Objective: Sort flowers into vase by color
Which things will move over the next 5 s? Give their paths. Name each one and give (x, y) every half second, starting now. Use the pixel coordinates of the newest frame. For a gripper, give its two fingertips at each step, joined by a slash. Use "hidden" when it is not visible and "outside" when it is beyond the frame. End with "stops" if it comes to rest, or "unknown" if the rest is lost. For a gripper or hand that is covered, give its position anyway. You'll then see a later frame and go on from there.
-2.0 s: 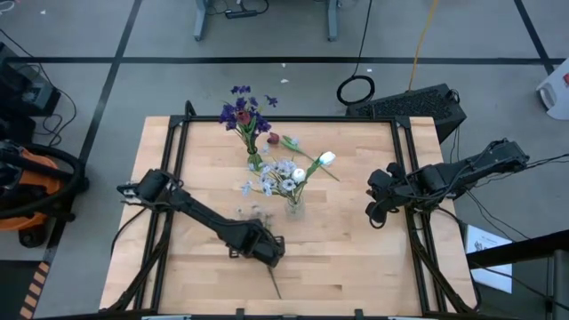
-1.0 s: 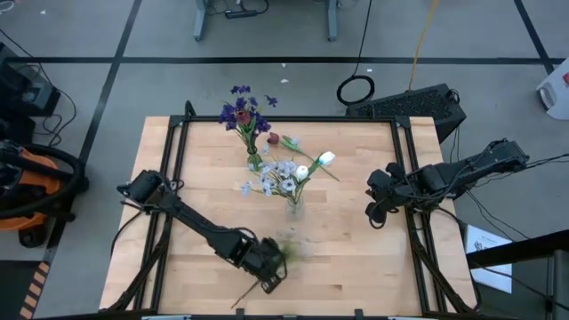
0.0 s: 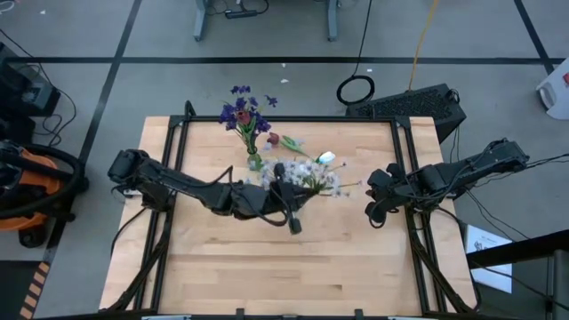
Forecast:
white blossom sprig: (313, 181) (307, 174) (306, 174) (304, 178) (303, 183) (302, 185) (301, 195) (300, 202) (300, 199) (300, 196) (305, 195)
robot's left gripper: (318, 190)/(318, 191) (310, 183)/(311, 183) (306, 184)/(308, 186) (306, 188)/(307, 191) (306, 196)/(307, 198) (306, 197)/(307, 200) (304, 194)/(309, 205) (294, 196)/(299, 207) (294, 190)/(299, 197) (294, 196)/(299, 204) (292, 198)/(297, 206)

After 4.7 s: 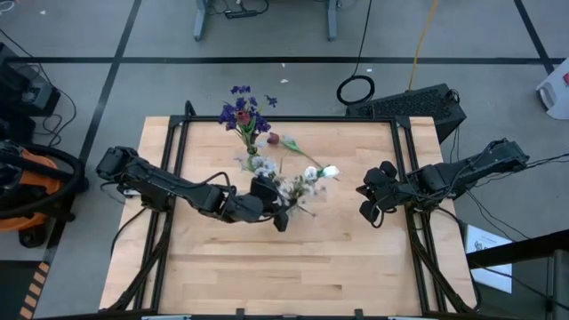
white blossom sprig: (300, 195) (308, 196) (312, 197) stops
robot's left gripper: (291, 192)/(297, 199) (292, 197)/(297, 205) (296, 212)/(298, 222) (303, 222)/(303, 232) (299, 214)/(300, 217) (297, 210)/(297, 210) (292, 206)/(292, 206) (261, 191)/(261, 191) (228, 187)/(228, 187) (227, 201)/(227, 201) (229, 198)/(229, 198)
robot's right gripper: (357, 190)/(357, 190) (357, 190)/(357, 190) (357, 190)/(357, 190) (357, 190)/(357, 190) (357, 190)/(357, 190) (357, 190)/(357, 190) (357, 190)/(357, 190) (357, 187)/(357, 187) (357, 185)/(357, 185) (356, 174)/(356, 174) (342, 158)/(342, 158)

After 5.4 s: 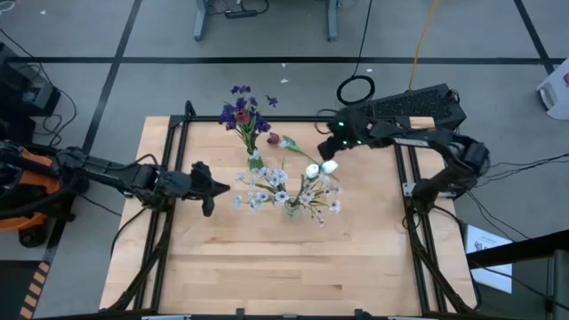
dark red tulip: (298, 152) (298, 152) (298, 152) (299, 152) (325, 138) (343, 135) (349, 145) (342, 174) (299, 206) (235, 183) (206, 170)
robot's left gripper: (230, 188)/(230, 188) (230, 183)/(230, 183) (230, 183)/(230, 183) (230, 188)/(230, 188) (230, 192)/(230, 192) (230, 191)/(230, 191) (230, 191)/(230, 191) (230, 191)/(230, 191) (230, 200)/(230, 200) (205, 206)/(205, 206) (202, 199)/(200, 202)
robot's right gripper: (324, 145)/(324, 145) (308, 147)/(309, 147) (306, 156)/(310, 151) (313, 163)/(314, 163) (336, 149)/(336, 149) (363, 136)/(363, 136) (359, 164)/(359, 164) (355, 196)/(355, 196) (310, 231)/(310, 231) (245, 210)/(245, 210) (205, 193)/(205, 193)

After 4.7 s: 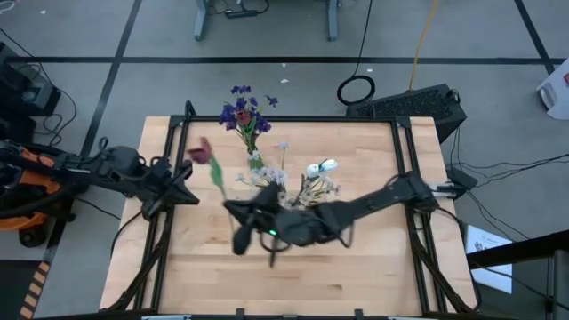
dark red tulip: (213, 176) (202, 167) (191, 157) (201, 153) (210, 148) (221, 141) (233, 130) (248, 132) (258, 138) (262, 158) (252, 156)
robot's left gripper: (200, 203)/(200, 203) (205, 196)/(200, 203) (218, 192)/(214, 200) (218, 190)/(218, 191) (222, 168)/(222, 169) (241, 144)/(241, 144) (244, 134)/(245, 134) (252, 137)/(252, 137) (255, 144)/(255, 144) (252, 146)/(256, 153) (239, 141)/(244, 150)
robot's right gripper: (227, 201)/(227, 201) (207, 188)/(207, 188) (208, 180)/(208, 180) (209, 181)/(210, 180) (253, 152)/(258, 148) (328, 143)/(330, 141) (350, 166)/(350, 165) stops

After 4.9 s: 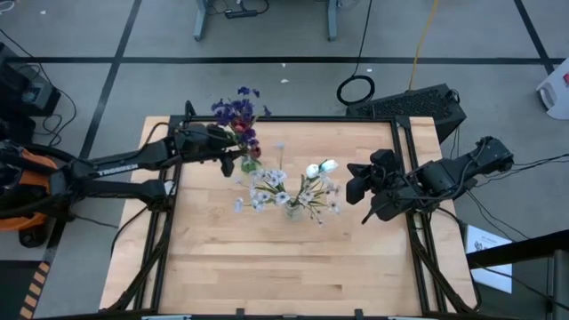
robot's left gripper: (241, 143)/(246, 152) (227, 139)/(232, 148) (222, 152)/(226, 160) (230, 175)/(231, 183) (229, 184)/(229, 192) (223, 179)/(223, 188) (222, 172)/(223, 182) (223, 178)/(223, 188) stops
robot's right gripper: (349, 165)/(349, 165) (349, 161)/(349, 161) (349, 162)/(349, 162) (344, 166)/(344, 166) (343, 167)/(343, 167) (352, 168)/(352, 168) (365, 152)/(365, 152) (363, 161)/(363, 161) (338, 187)/(338, 187) (346, 183)/(346, 183) (355, 184)/(355, 184)

